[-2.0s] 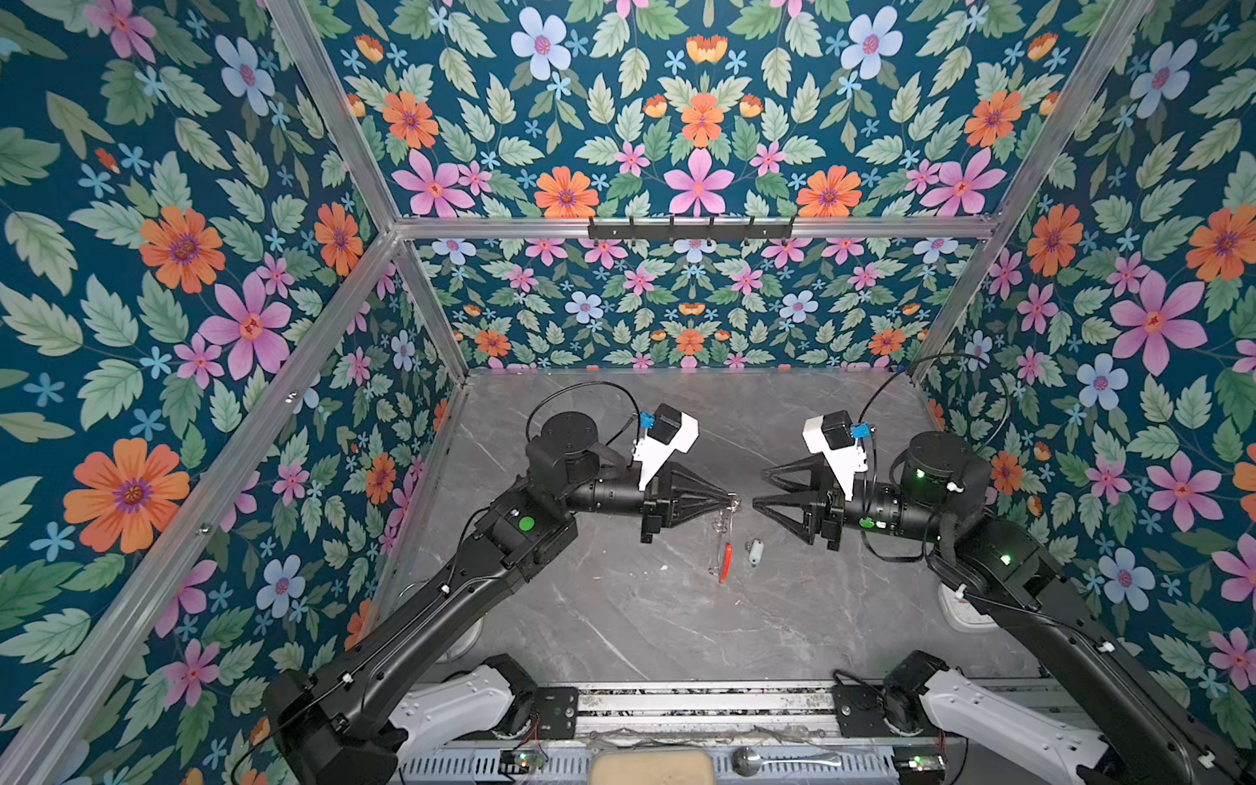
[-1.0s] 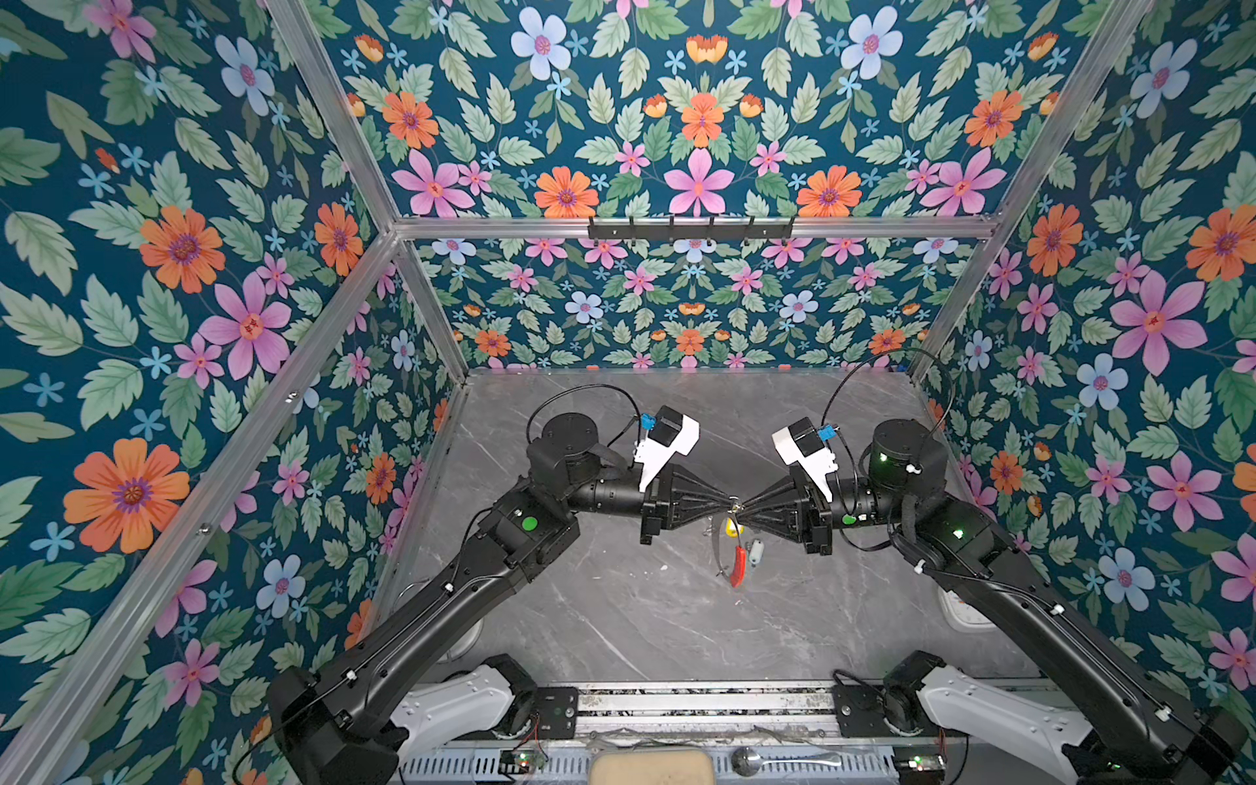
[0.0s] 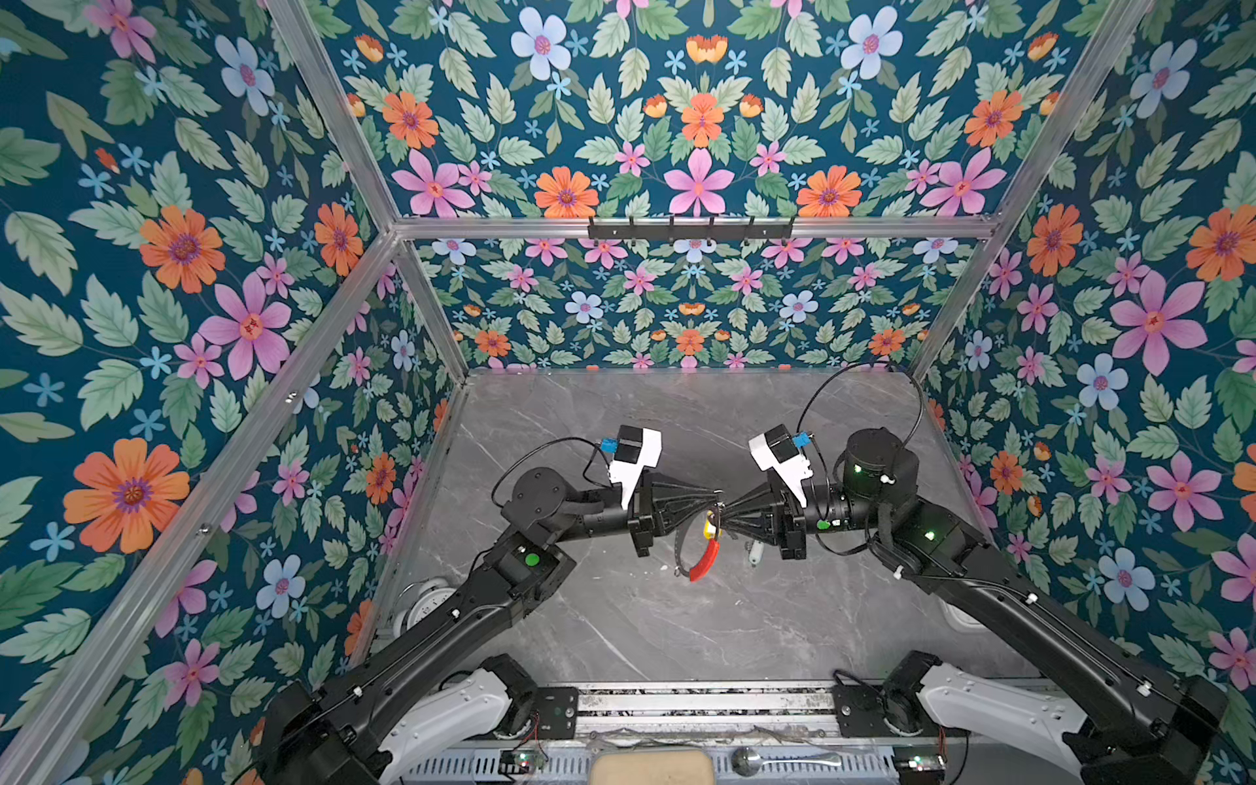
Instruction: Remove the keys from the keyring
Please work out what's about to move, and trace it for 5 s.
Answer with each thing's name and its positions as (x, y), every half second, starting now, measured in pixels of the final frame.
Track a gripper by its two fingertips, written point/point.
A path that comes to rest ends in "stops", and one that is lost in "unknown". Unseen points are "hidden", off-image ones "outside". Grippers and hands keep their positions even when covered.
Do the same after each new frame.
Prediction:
large metal keyring with red grip: (697, 544) (734, 538) (712, 538) (709, 536) (712, 536) (728, 542) (735, 545) (738, 548) (729, 548) stops
key with yellow head: (710, 524) (726, 516) (722, 512) (722, 510) (718, 510) (720, 512) (731, 515) (739, 519) (733, 521) stops
robot's right gripper: (715, 521)/(715, 520) (724, 521)/(726, 502) (749, 499)/(753, 468) (730, 490)/(730, 469) (723, 492)/(723, 484) (725, 491)/(725, 491) (740, 497)/(740, 496) (743, 500)/(743, 499) (740, 500)/(740, 500) (748, 514)/(756, 484) (732, 521)/(738, 489)

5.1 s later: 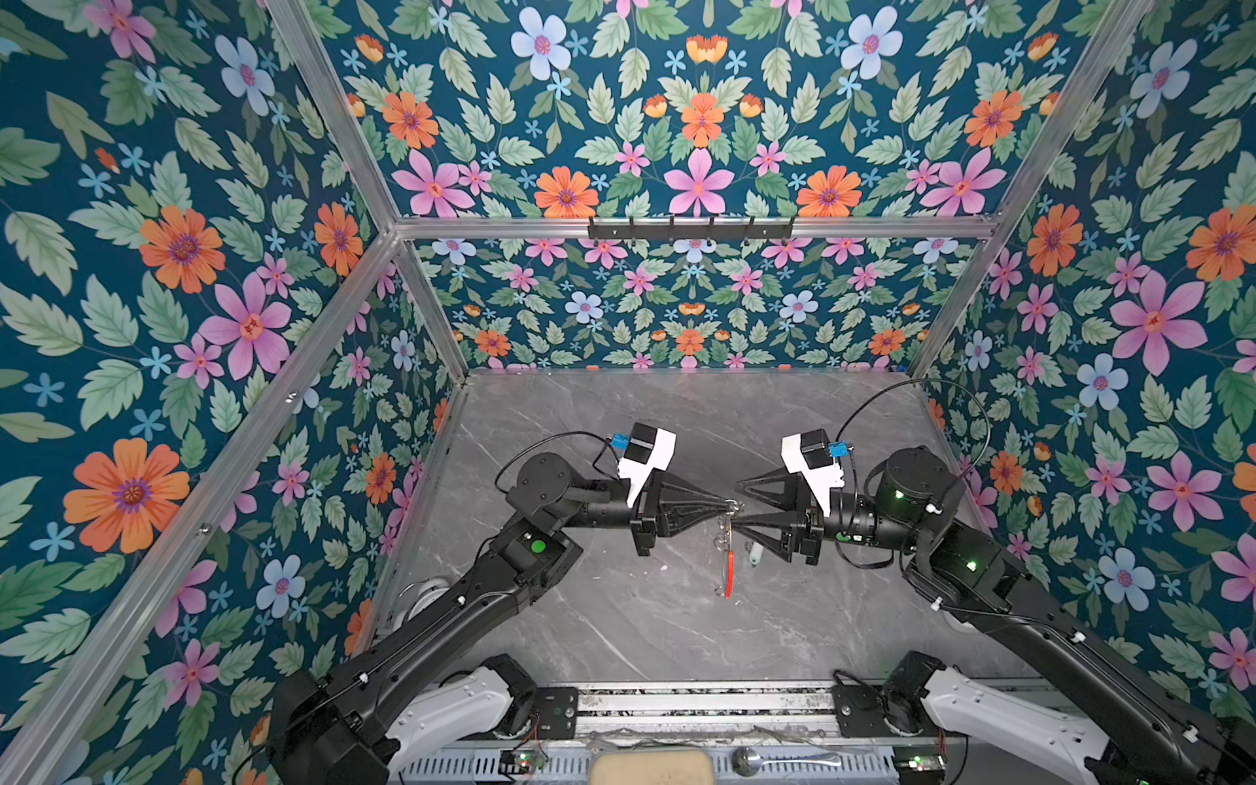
large metal keyring with red grip: (726, 555) (720, 548) (719, 544) (706, 553) (699, 546) (704, 545) (711, 544) (726, 538) (737, 539) (732, 545) (721, 549)
robot's right gripper: (731, 521)/(736, 489) (734, 508)/(735, 502) (726, 511)/(727, 510) (717, 517)/(717, 516) (747, 526)/(750, 494) (731, 500)/(732, 490) (728, 500)/(728, 499) (738, 493)/(738, 492) (741, 504)/(741, 504) stops

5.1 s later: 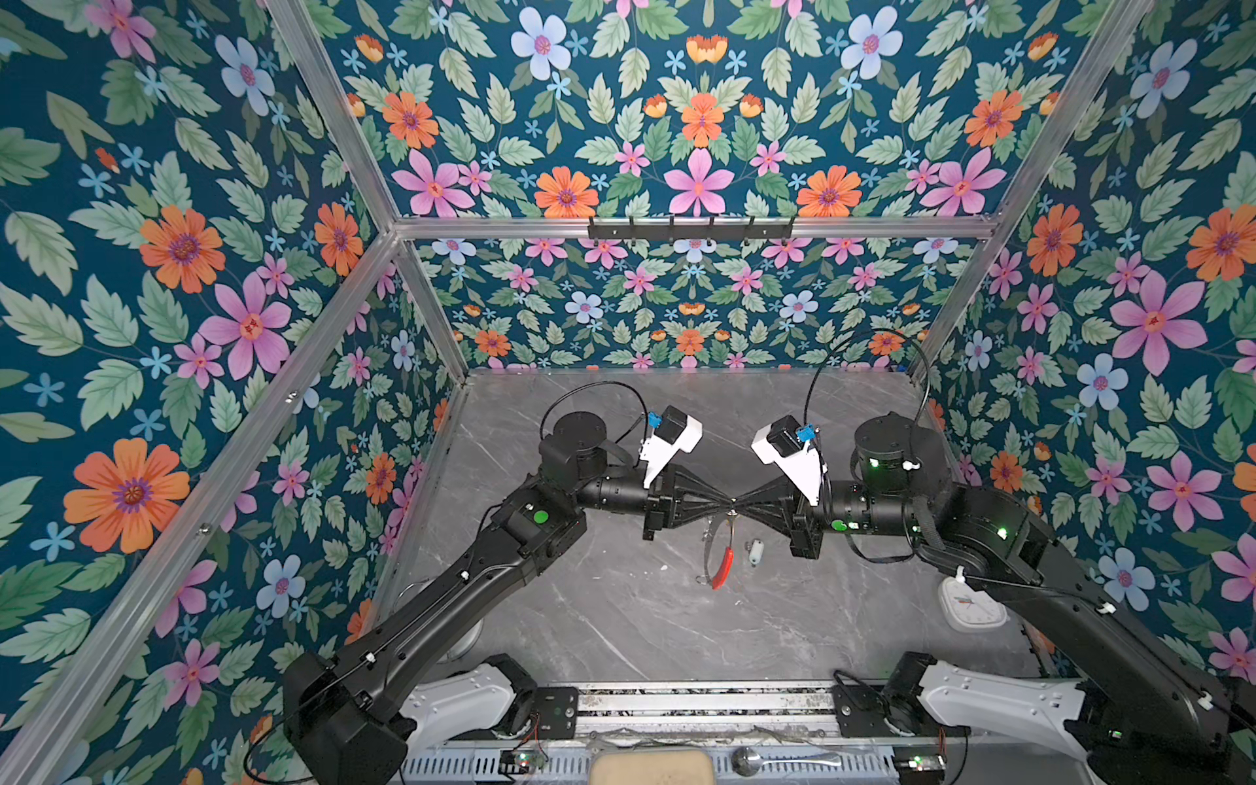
large metal keyring with red grip: (718, 549) (714, 559) (721, 560) (722, 556) (712, 546) (692, 529) (716, 537) (723, 538) stops
robot's left gripper: (734, 508)/(734, 509) (727, 513)/(727, 513) (728, 512)/(728, 512) (726, 512)/(726, 512) (722, 496)/(722, 496) stops
robot's right gripper: (735, 504)/(736, 504) (745, 511)/(754, 486) (734, 536)/(733, 507) (730, 517)/(731, 509) (727, 514)/(727, 512) (712, 522)/(712, 521) (714, 528)/(716, 509) (747, 523)/(753, 490) (733, 500)/(732, 475) (726, 496)/(726, 486) (723, 494)/(723, 494)

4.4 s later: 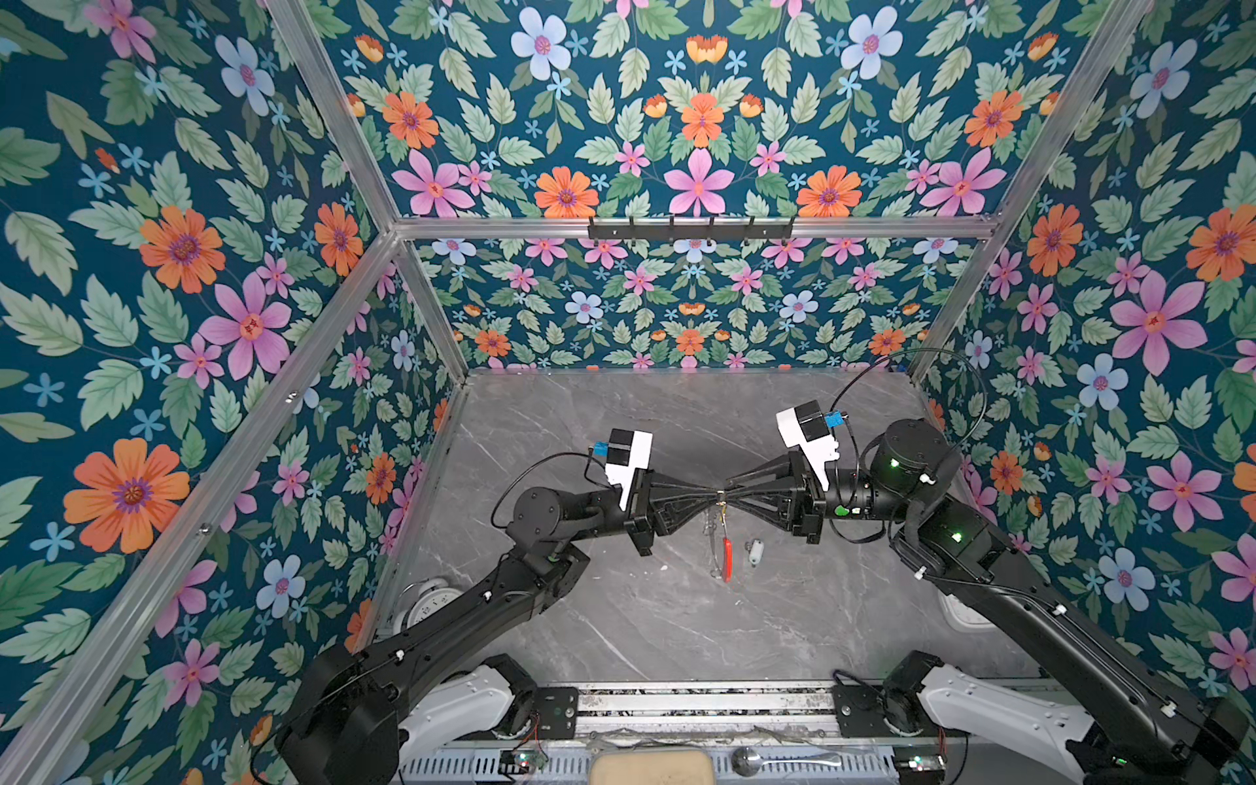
key with yellow head: (722, 514) (726, 516) (730, 518) (734, 520) (734, 518) (730, 518) (728, 522) (728, 532) (728, 538) stops
robot's left gripper: (717, 495)/(717, 495) (717, 492)/(717, 492) (719, 483)/(719, 495) (723, 476)/(723, 488) (732, 487)/(731, 496) (732, 497)/(732, 501) (735, 503)/(735, 504) (729, 512)/(729, 512) stops
robot's right gripper: (727, 496)/(726, 485) (724, 496)/(723, 494) (729, 493)/(730, 492) (739, 500)/(739, 499) (739, 498)/(739, 498) (736, 498)/(736, 497) (735, 502)/(735, 501) (737, 512)/(745, 488) (741, 529)/(746, 496) (733, 542)/(733, 509) (734, 536)/(733, 531)

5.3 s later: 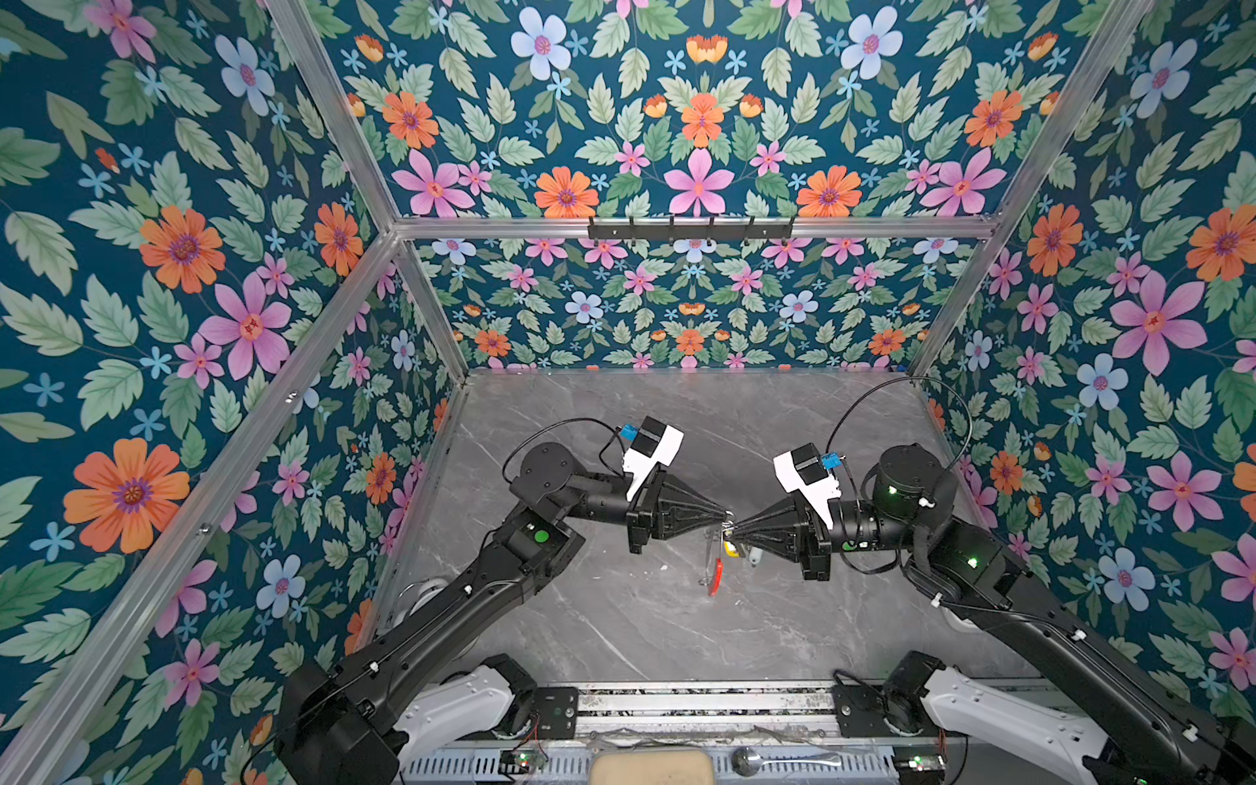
large metal keyring with red grip: (714, 557) (710, 548) (710, 545) (709, 543) (709, 541) (712, 538) (715, 535) (720, 535) (728, 538) stops
key with yellow head: (730, 546) (724, 538) (721, 530) (719, 522) (716, 516) (716, 513) (716, 510) (719, 510) (727, 515) (734, 520) (734, 522)
robot's left gripper: (725, 514)/(725, 515) (721, 504)/(721, 504) (719, 500)/(719, 500) (718, 500)/(718, 500) (715, 495)/(715, 495) (711, 488)/(711, 489) (711, 488)/(711, 488) (714, 481)/(711, 494) (724, 475)/(723, 492) (728, 493)/(728, 503) (731, 498)/(731, 506)
robot's right gripper: (733, 534)/(733, 533) (726, 527)/(726, 526) (719, 521)/(719, 520) (729, 535)/(731, 509) (742, 514)/(746, 484) (720, 495)/(723, 476) (718, 494)/(718, 488) (723, 494)/(723, 494) (736, 501)/(736, 501) stops

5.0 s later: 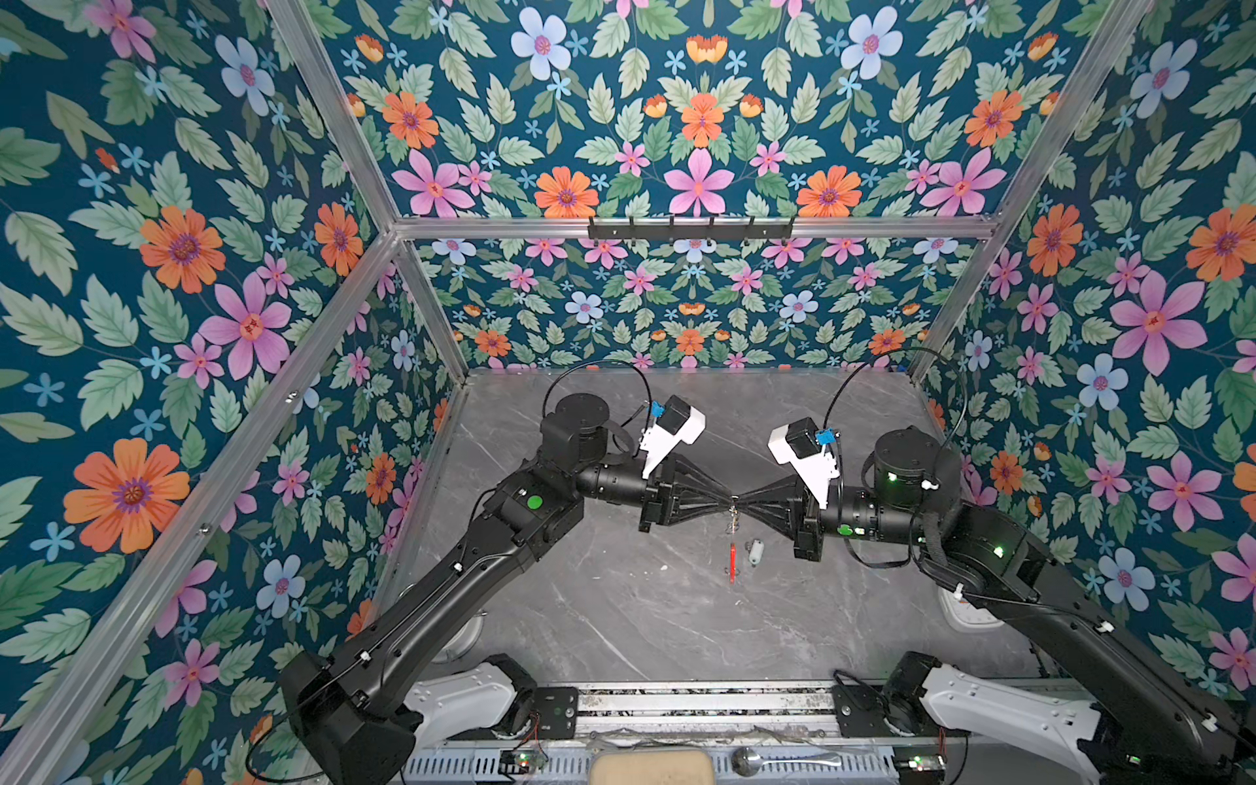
large metal keyring with red grip: (732, 544) (730, 544) (724, 546) (724, 553) (724, 557) (726, 561) (727, 557) (723, 548) (714, 534) (703, 521) (681, 521)
robot's left gripper: (731, 498)/(731, 506) (733, 499)/(733, 505) (734, 503)/(734, 505) (732, 508)/(732, 508) (731, 515)/(731, 515) (732, 519)/(732, 519) (732, 512)/(732, 513) (725, 503)/(725, 503) (713, 487)/(713, 487) (698, 480)/(698, 480) (684, 481)/(684, 481)
robot's right gripper: (736, 503)/(736, 503) (736, 500)/(736, 500) (734, 502)/(734, 501) (739, 512)/(746, 490) (745, 535)/(746, 507) (737, 537)/(733, 515) (736, 529)/(736, 526) (728, 524)/(728, 523) (713, 522)/(713, 521) (737, 501)/(737, 500) (739, 517)/(739, 517)

